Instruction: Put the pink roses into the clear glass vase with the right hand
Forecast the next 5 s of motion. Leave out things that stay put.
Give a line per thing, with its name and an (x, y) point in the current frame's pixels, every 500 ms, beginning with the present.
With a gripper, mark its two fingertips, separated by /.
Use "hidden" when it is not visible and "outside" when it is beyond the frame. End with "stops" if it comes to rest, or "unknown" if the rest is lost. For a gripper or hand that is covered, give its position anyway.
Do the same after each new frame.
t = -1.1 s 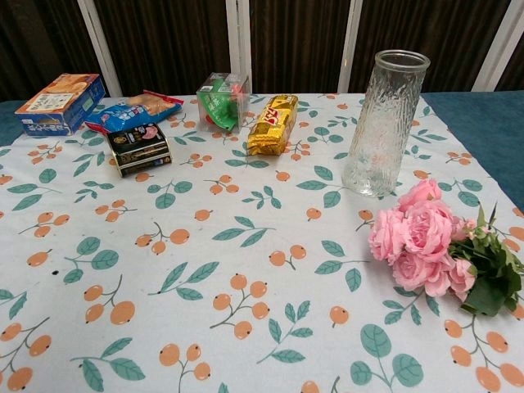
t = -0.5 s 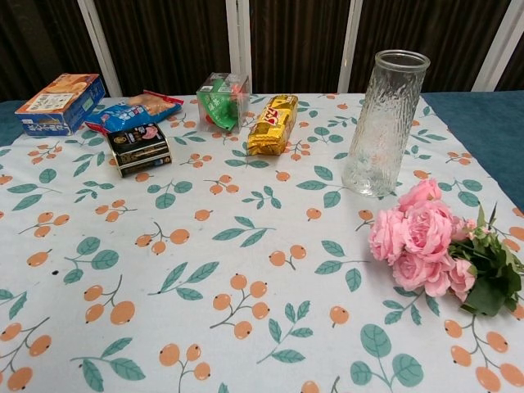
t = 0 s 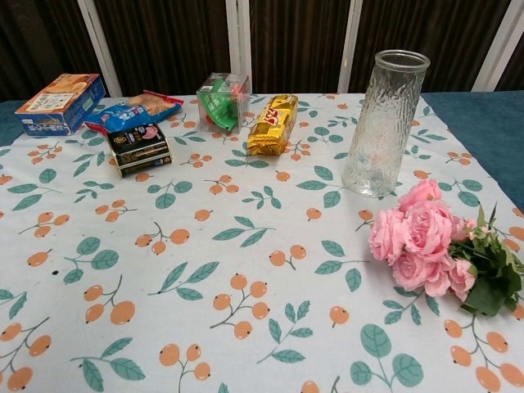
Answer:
pink rose bouquet: (446, 249) (446, 249) (447, 251) (447, 251) (461, 165) (513, 18) hidden (456, 18) (420, 23) (412, 28) (425, 26)
orange-tipped gripper: outside (460, 181)/(506, 285) (438, 198)/(470, 292) (436, 203)/(442, 274) (445, 161)/(440, 222) outside outside outside outside outside outside

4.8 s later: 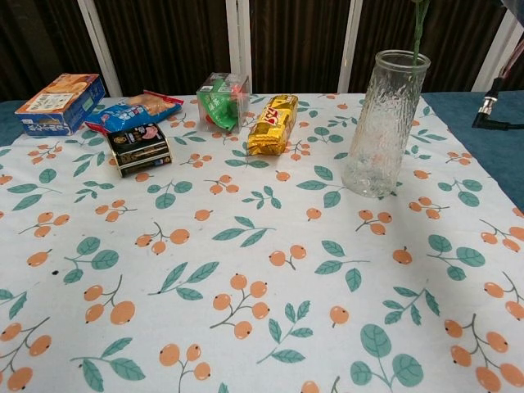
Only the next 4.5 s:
pink rose bouquet: (418, 29) (435, 22) (427, 21) (418, 24) (417, 28) (418, 29) (426, 28) (418, 36) (421, 36) (423, 36)
orange-tipped gripper: outside outside outside outside (413, 16)/(409, 3) (419, 22)/(412, 7) (450, 24)/(437, 21) (463, 35)/(443, 87) (471, 73)/(477, 153) (477, 97)/(498, 192)

